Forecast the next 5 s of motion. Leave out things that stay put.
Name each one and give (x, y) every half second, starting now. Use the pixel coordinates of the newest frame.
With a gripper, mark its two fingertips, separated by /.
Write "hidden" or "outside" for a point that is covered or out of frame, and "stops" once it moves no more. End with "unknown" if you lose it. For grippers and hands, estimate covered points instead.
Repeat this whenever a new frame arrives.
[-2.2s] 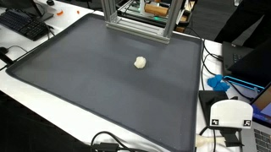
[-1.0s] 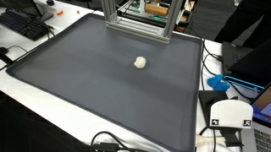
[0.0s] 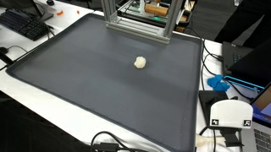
wooden roller with handle: (156, 7) (156, 7) (156, 7) (156, 7) (156, 7) (154, 6) (154, 7) (155, 13) (156, 21) (156, 27) (155, 36)
black robot gripper: outside outside outside outside outside outside outside outside outside (152, 3)/(167, 4) (150, 11)/(166, 12)

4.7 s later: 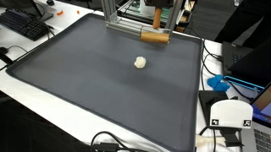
wooden roller with handle: (155, 30) (153, 40) (150, 45) (146, 49) (145, 54) (144, 57) (143, 54) (143, 52) (143, 51) (143, 53) (144, 56)
black robot gripper: (152, 3)/(167, 4) (149, 15)/(164, 16) (145, 20)/(161, 22) (142, 26)/(157, 28) (140, 31)/(155, 33) (140, 34)/(155, 36) (139, 32)/(154, 34) (139, 31)/(153, 33) (139, 31)/(153, 32) (139, 32)/(153, 34) (140, 34)/(154, 36)

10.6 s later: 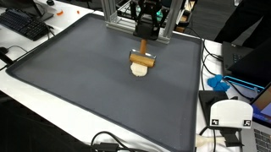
wooden roller with handle: (143, 55) (142, 56) (143, 57) (143, 57) (143, 58) (143, 58) (142, 58) (141, 57) (141, 57) (143, 57) (150, 56)
black robot gripper: (138, 33)/(152, 36) (138, 34)/(152, 37) (139, 35)/(152, 38) (140, 35)/(154, 39) (141, 35)/(154, 39) (141, 36)/(155, 40) (141, 36)/(154, 40) (141, 34)/(153, 40) (141, 33)/(151, 40) (144, 34)/(154, 41) (151, 34)/(161, 41)

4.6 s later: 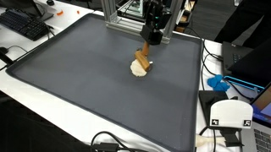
wooden roller with handle: (144, 57) (151, 56) (147, 57) (141, 60) (137, 61) (134, 60) (133, 54) (132, 43) (135, 28) (137, 14) (141, 9)
black robot gripper: (145, 34)/(155, 41) (151, 34)/(162, 41) (148, 35)/(158, 42) (143, 37)/(155, 44) (139, 38)/(151, 46) (136, 36)/(149, 44) (134, 27)/(148, 35) (133, 11)/(149, 19) outside outside outside

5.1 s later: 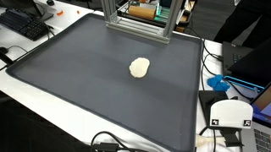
wooden roller with handle: (142, 8) (147, 8) (151, 8) (155, 7) stops

